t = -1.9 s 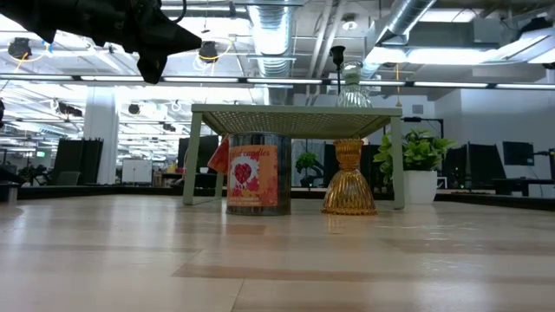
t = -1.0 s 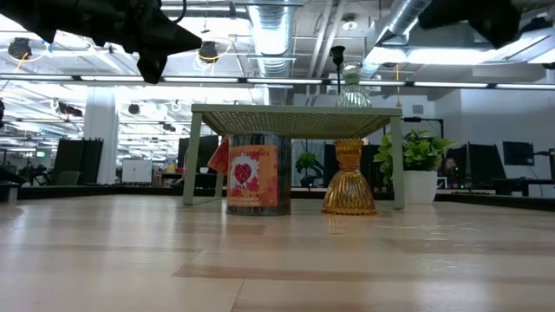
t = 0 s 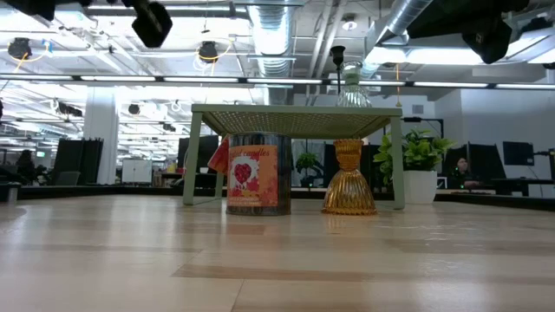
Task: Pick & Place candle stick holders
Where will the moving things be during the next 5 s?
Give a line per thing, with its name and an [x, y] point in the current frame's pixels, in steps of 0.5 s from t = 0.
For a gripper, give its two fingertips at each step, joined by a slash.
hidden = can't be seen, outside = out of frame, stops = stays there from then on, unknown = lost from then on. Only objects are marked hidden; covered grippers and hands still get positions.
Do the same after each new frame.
right gripper: [407, 32]/[409, 38] [406, 32]/[408, 38] [401, 36]/[405, 42] [393, 49]/[397, 56] [390, 55]/[394, 62] [391, 55]/[396, 62] [392, 55]/[396, 62] [393, 56]/[397, 63] [394, 58]/[398, 64] stops

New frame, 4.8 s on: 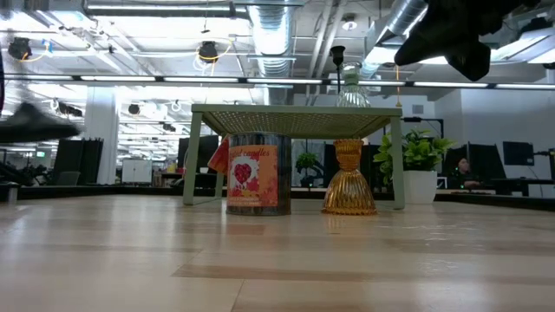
black metal candlestick holder: [19, 104] [128, 56] [220, 23] [245, 50] [243, 49] [249, 56] [249, 58] [251, 63] stops
left gripper: outside outside outside [234, 5]/[223, 7] [233, 5]/[222, 7] [240, 14]/[228, 16] [242, 18]/[230, 20] [247, 26]/[235, 28] [250, 26]/[237, 27] stops
right gripper: [395, 59]/[399, 66] [396, 62]/[400, 69] [398, 67]/[403, 73] [405, 76]/[410, 82] [412, 83]/[417, 89] [411, 83]/[417, 89] [410, 82]/[416, 88] [408, 81]/[415, 87] stops

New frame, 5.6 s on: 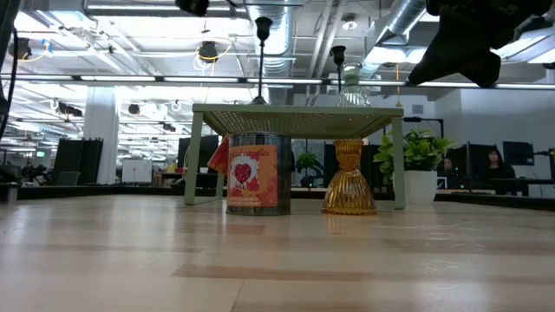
left gripper: outside outside outside outside outside outside outside outside [99, 39]/[91, 44] [106, 46]/[99, 51] [114, 53]/[106, 58]
right gripper: [407, 78]/[413, 84] [406, 67]/[411, 73] [403, 60]/[408, 66] [400, 51]/[406, 58] [400, 49]/[405, 56] [400, 50]/[405, 57] [397, 52]/[403, 59] [397, 54]/[403, 61] [396, 58]/[402, 65] [386, 70]/[392, 76] [376, 81]/[382, 87]

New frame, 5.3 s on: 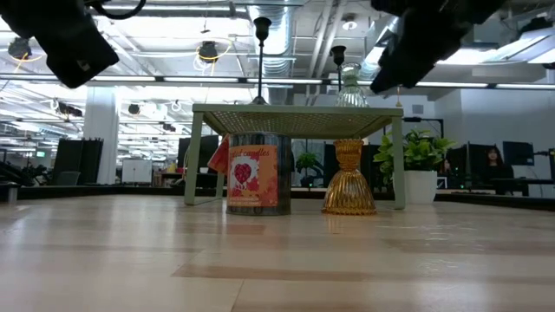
tin can with orange label: [259, 173] [259, 173] [259, 173] [259, 173] [259, 173] [259, 173] [261, 173] [265, 173] [269, 173] [267, 153] [274, 102]
left gripper: [118, 57]/[111, 62] [123, 55]/[116, 60] [127, 53]/[121, 58] [129, 51]/[123, 56] [130, 49]/[124, 54] stops
right gripper: [370, 88]/[376, 94] [347, 88]/[353, 94] [324, 89]/[330, 94] [292, 101]/[298, 106] [270, 113]/[277, 118] [269, 120]/[280, 124] [272, 133]/[283, 136] [272, 140]/[281, 141] [269, 139]/[275, 141] [266, 116]/[272, 119] [278, 62]/[284, 65]

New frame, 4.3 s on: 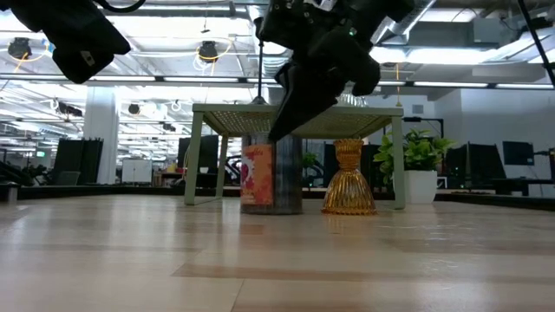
tin can with orange label: [271, 173] [259, 121] [296, 72] [299, 40] [305, 62] [299, 65] [297, 75] [298, 87] stops
right gripper: [269, 139]/[274, 140] [263, 83]/[268, 86] [302, 31]/[307, 34] [308, 6]/[313, 6] [305, 31]/[310, 34] [299, 38]/[304, 41] [295, 49]/[301, 51] [294, 62]/[299, 64] [293, 62]/[298, 64] [292, 60]/[297, 63] [295, 52]/[300, 55]

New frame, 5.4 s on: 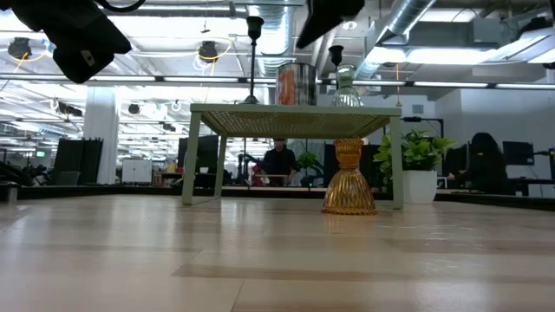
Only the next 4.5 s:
left gripper: [131, 47]/[125, 53] [131, 47]/[125, 53] [131, 47]/[125, 53] [132, 46]/[126, 52] [133, 43]/[126, 49] [135, 38]/[129, 44] [137, 33]/[131, 39] [139, 27]/[133, 33] [141, 22]/[135, 28] outside
right gripper: [297, 46]/[302, 49] outside outside outside outside outside outside outside [365, 6]/[371, 10] [360, 12]/[367, 16]

